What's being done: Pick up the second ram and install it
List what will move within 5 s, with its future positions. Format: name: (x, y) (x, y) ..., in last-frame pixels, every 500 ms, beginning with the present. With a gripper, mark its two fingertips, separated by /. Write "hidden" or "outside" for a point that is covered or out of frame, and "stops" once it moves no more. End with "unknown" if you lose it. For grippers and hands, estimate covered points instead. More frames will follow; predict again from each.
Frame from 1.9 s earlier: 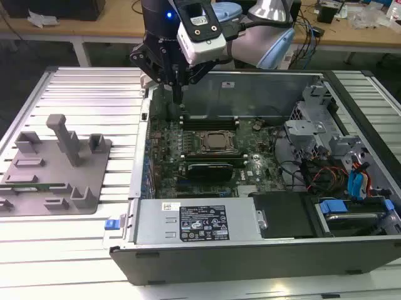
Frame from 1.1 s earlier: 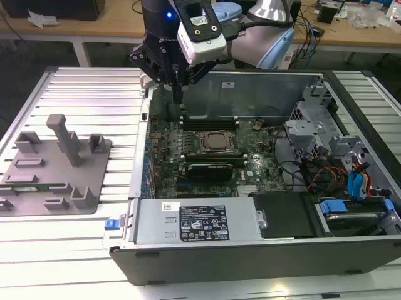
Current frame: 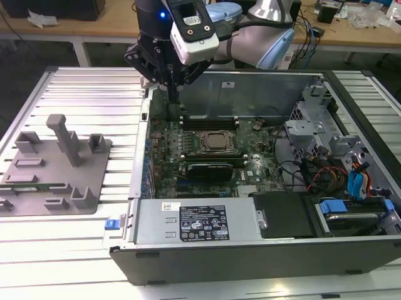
gripper: (171, 112)/(171, 112) (168, 112)/(168, 112) (163, 112)/(163, 112) (160, 112)/(160, 112) (157, 112)/(157, 112) (152, 112)/(152, 112) (143, 112)/(143, 112) (133, 113)/(133, 113) (123, 113)/(123, 113) (118, 113)/(118, 113) (109, 114)/(109, 114)

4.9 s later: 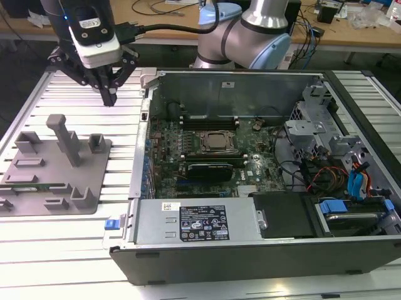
gripper: (112, 114)/(112, 114) (101, 114)/(101, 114) (87, 115)/(87, 115) (71, 116)/(71, 116) (62, 116)/(62, 116) (51, 116)/(51, 116) (38, 117)/(38, 117) (29, 119)/(29, 119) (23, 123)/(23, 123) (18, 129)/(18, 129) (16, 133)/(16, 133)

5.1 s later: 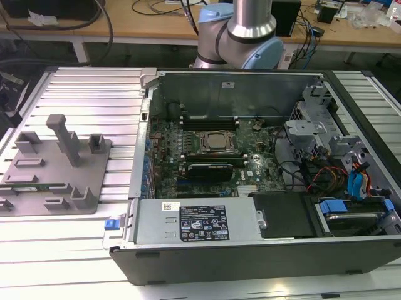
gripper: (15, 134)/(15, 134) (13, 138)/(13, 138) (11, 141)/(11, 141) stops

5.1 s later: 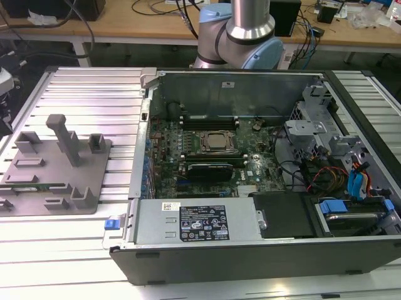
gripper: (8, 141)/(8, 141) (6, 141)/(6, 141) (5, 142)/(5, 142) (5, 142)/(5, 142) (4, 143)/(4, 143) (3, 144)/(3, 144) (3, 145)/(3, 145) (3, 145)/(3, 145) (5, 151)/(5, 151) (4, 156)/(4, 156) (5, 160)/(5, 160)

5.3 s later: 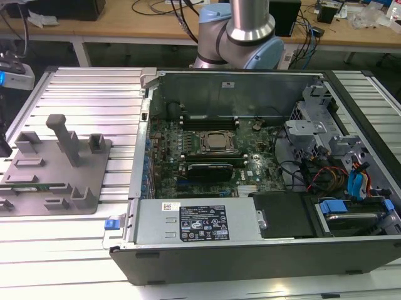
gripper: (5, 162)/(5, 162) (7, 168)/(7, 168) (10, 172)/(10, 172) (11, 174)/(11, 174) (14, 178)/(14, 178) (17, 180)/(17, 180) (20, 184)/(20, 184) (21, 187)/(21, 187) (23, 183)/(20, 190) (26, 184)/(22, 195) (28, 187)/(24, 198)

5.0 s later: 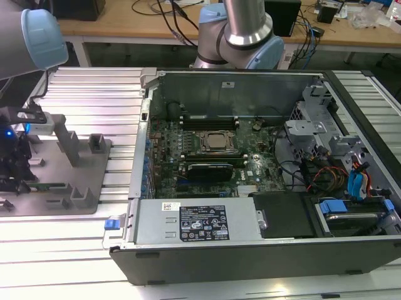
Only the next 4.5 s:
green RAM stick: (31, 187) (31, 187) (31, 187) (31, 187) (32, 186) (31, 186) (30, 184) (29, 183) (27, 180) (24, 178)
gripper: (28, 187)/(24, 198) (28, 188)/(24, 198) (27, 189)/(25, 196) (26, 191)/(25, 193) (25, 192)/(25, 192) (25, 191)/(25, 191) (24, 190)/(24, 190) (23, 190)/(23, 190) (21, 187)/(21, 187) (18, 184)/(18, 184)

